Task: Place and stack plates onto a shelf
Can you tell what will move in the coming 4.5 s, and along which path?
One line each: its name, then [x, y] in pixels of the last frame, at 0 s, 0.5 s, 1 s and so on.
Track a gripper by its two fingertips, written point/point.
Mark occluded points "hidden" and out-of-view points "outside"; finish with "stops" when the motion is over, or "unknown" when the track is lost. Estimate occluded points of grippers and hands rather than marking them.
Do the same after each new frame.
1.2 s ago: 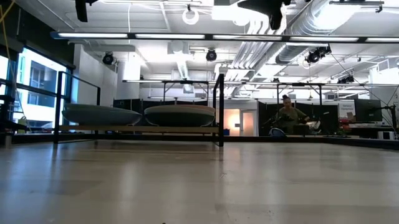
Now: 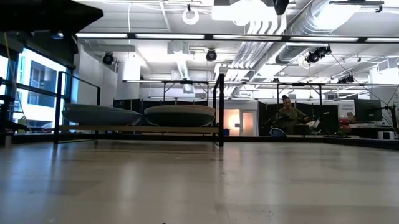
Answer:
robot's left gripper: [104, 12]/[104, 12] [104, 30]/[104, 30] [107, 45]/[107, 45] [107, 45]/[107, 45] [107, 45]/[107, 45] [106, 43]/[106, 43] stops
robot's right gripper: outside outside outside outside [315, 52]/[315, 52] [318, 55]/[318, 55] [315, 45]/[315, 45] [315, 54]/[315, 54] stops

